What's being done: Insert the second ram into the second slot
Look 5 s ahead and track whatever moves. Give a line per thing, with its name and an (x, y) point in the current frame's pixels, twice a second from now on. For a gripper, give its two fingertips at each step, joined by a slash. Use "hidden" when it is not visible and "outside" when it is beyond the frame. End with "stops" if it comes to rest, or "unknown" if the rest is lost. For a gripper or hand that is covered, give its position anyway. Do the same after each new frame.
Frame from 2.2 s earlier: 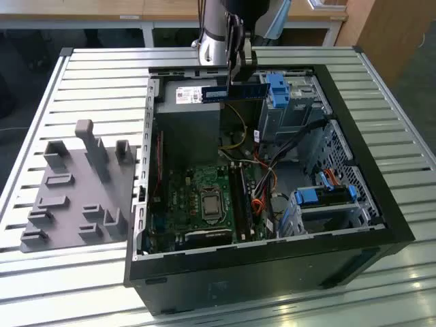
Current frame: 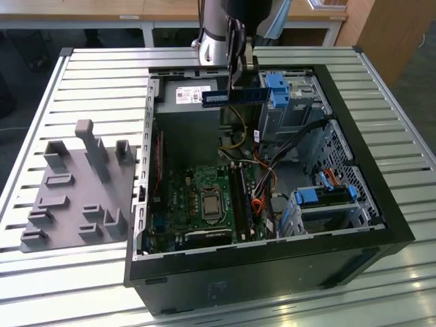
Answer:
blue RAM stick: (236, 97) (236, 99) (237, 100) (237, 102) (237, 104) (238, 105) (238, 106) (238, 107) stops
gripper: (229, 120)/(230, 121) (230, 121)/(230, 123) (230, 123)/(230, 124) (230, 124)/(231, 126) (230, 125)/(231, 127) (231, 126)/(231, 128) (231, 127)/(231, 128) stops

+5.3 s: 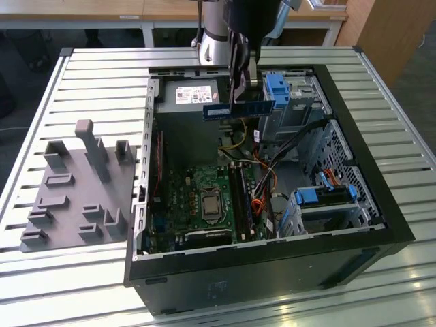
blue RAM stick: (238, 110) (239, 113) (240, 115) (240, 117) (240, 119) stops

